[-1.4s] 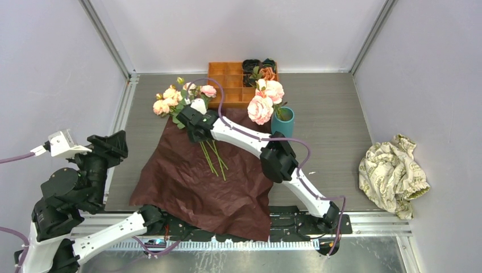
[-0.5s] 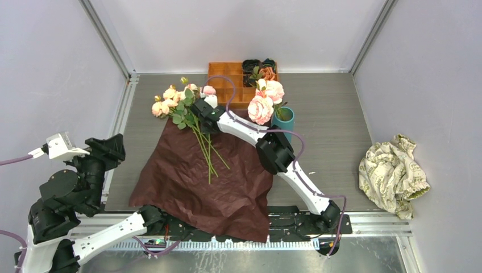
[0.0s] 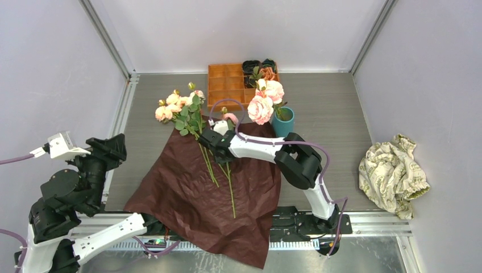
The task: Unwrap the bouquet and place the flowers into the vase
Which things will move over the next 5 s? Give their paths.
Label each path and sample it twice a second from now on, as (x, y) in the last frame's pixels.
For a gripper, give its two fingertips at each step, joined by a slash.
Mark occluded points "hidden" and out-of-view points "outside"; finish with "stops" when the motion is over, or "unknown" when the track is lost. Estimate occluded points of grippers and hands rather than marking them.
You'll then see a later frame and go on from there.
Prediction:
pink rose stem: (227, 157) (226, 158) (224, 159) (223, 160) (205, 175) (324, 82) (362, 55) (371, 45) (368, 42) (375, 43) (384, 45)
robot's left gripper: (111, 137)/(123, 132) (115, 137)/(127, 132) (114, 138)/(126, 133) (108, 141)/(119, 136) (111, 140)/(123, 135) (120, 137)/(132, 133) (135, 131)/(147, 127) (150, 128)/(161, 126) (145, 129)/(157, 126) (154, 129)/(165, 126) (154, 128)/(166, 126)
robot's right gripper: (223, 158)/(232, 156) (221, 143)/(231, 141) (225, 144)/(232, 143) (223, 148)/(224, 148) (204, 174)/(206, 173) (306, 92)/(308, 91) (388, 24)/(390, 25) (283, 29)/(286, 28) (363, 13)/(366, 13) (370, 18)/(373, 18) (378, 33)/(380, 34)

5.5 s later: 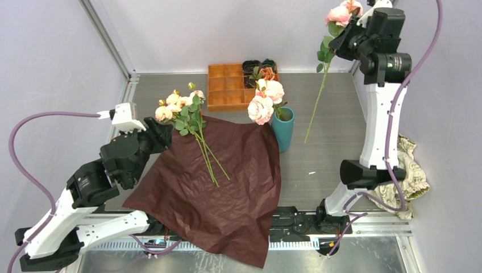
pink rose stem: (333, 57) (325, 34) (305, 45) (295, 63) (287, 77) (283, 80) stops
cream rose stem: (200, 128) (200, 128) (200, 128) (200, 128) (200, 128) (200, 128) (200, 128) (200, 128) (203, 128) (204, 124) (205, 100)
robot's left gripper: (161, 126)/(173, 124) (167, 124)/(180, 123) (182, 120)/(196, 120) (184, 120)/(199, 120) (186, 122)/(203, 121) (194, 119)/(216, 118) (196, 117)/(210, 112) (191, 125)/(203, 119) (198, 125)/(204, 123) (198, 117)/(198, 116) (201, 94)/(202, 94)
robot's right gripper: (332, 44)/(334, 44) (329, 18)/(331, 18) (304, 30)/(305, 30) (292, 60)/(293, 60) (285, 77)/(306, 73) (317, 84)/(344, 82) (343, 96)/(373, 95) (339, 104)/(368, 104) (336, 104)/(364, 103) (334, 105)/(361, 104) (334, 108)/(361, 106)

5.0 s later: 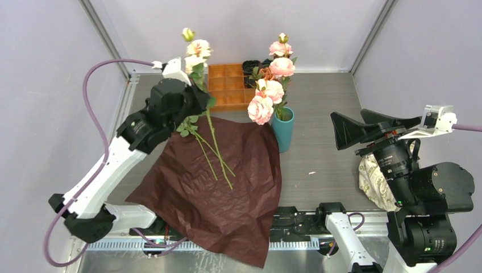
cream rose stem: (205, 98) (277, 72) (323, 74) (308, 61) (300, 63) (302, 73) (302, 75) stops
robot's left gripper: (206, 95)/(207, 95) (278, 79)/(279, 79) (323, 97)/(324, 98) (302, 47)/(303, 47) (299, 54)/(300, 54) (291, 76)/(308, 83) (291, 76)/(313, 86) (172, 25)/(205, 19) (175, 56)/(206, 57) (179, 80)/(193, 79) (184, 118)/(197, 113)
robot's right gripper: (334, 108)/(361, 106) (335, 109)/(363, 107) (343, 116)/(373, 112) (343, 117)/(373, 112) (340, 116)/(369, 112) (338, 115)/(367, 112) (342, 111)/(372, 108) (326, 26)/(350, 34) (216, 133)/(237, 113) (218, 153)/(244, 128) (248, 131)/(284, 113)

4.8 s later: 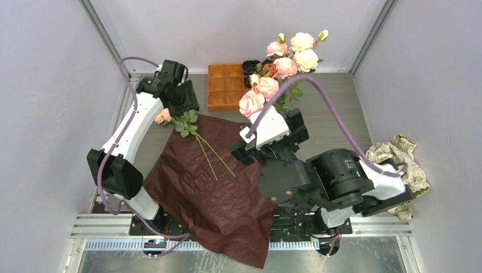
peach rose stem: (189, 133) (189, 133) (190, 134) (191, 135) (200, 135) (213, 140) (245, 110) (277, 81) (286, 59) (280, 54) (281, 68)
robot's left gripper: (184, 113)/(197, 109) (188, 127)/(199, 122) (184, 132)/(193, 126) (188, 130)/(189, 129) (203, 121)/(204, 121) (210, 134)/(211, 133) (240, 80)/(241, 81) (272, 86)/(274, 87) (311, 83)/(313, 84) (290, 53)/(291, 54) (290, 74)/(292, 75)
robot's right gripper: (243, 131)/(278, 112) (260, 122)/(298, 106) (268, 124)/(305, 108) (276, 122)/(313, 108) (275, 123)/(312, 109) (273, 125)/(310, 111) (283, 122)/(320, 109) (299, 116)/(335, 105) (304, 116)/(340, 105) stops

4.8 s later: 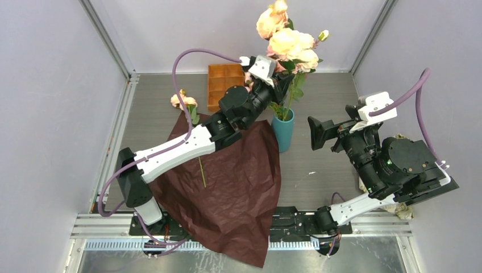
peach rose stem: (280, 64) (283, 76) (286, 87) (288, 98) stops
peach rose stem with bud: (190, 132) (190, 132) (190, 132) (190, 132) (190, 132) (190, 132) (190, 132) (190, 132) (193, 130) (197, 123) (204, 106)
robot's left gripper: (292, 73)/(293, 74) (287, 84)/(289, 85) (285, 89)/(291, 91) (290, 113)/(305, 120) (267, 140)/(282, 146) (201, 129)/(217, 125) (184, 124)/(196, 117) (188, 125)/(199, 118) (188, 126)/(197, 120) (194, 123)/(195, 123) (214, 90)/(215, 89)
robot's right gripper: (306, 117)/(341, 106) (305, 117)/(341, 106) (305, 118)/(340, 107) (304, 119)/(339, 107) (304, 119)/(339, 107) (298, 120)/(334, 108) (296, 120)/(332, 108) (301, 119)/(337, 107) stops

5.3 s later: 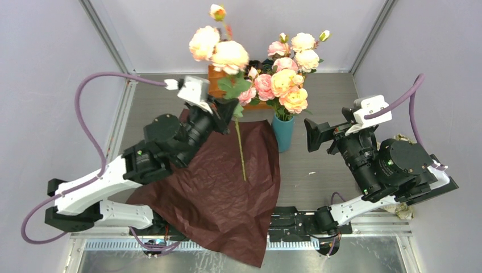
peach rose stem with bud: (224, 83) (305, 98) (276, 71) (264, 64) (265, 63) (268, 62) (278, 73) (278, 91) (278, 98) stops
robot's left gripper: (238, 99)/(239, 99) (298, 116)/(299, 117) (285, 78)/(286, 78) (276, 67)/(277, 68) (279, 69)/(280, 69) (281, 64)/(282, 64) (284, 75)/(285, 75) (284, 97)/(287, 98) (282, 106)/(288, 108) (275, 117)/(288, 122) (263, 149)/(279, 155)

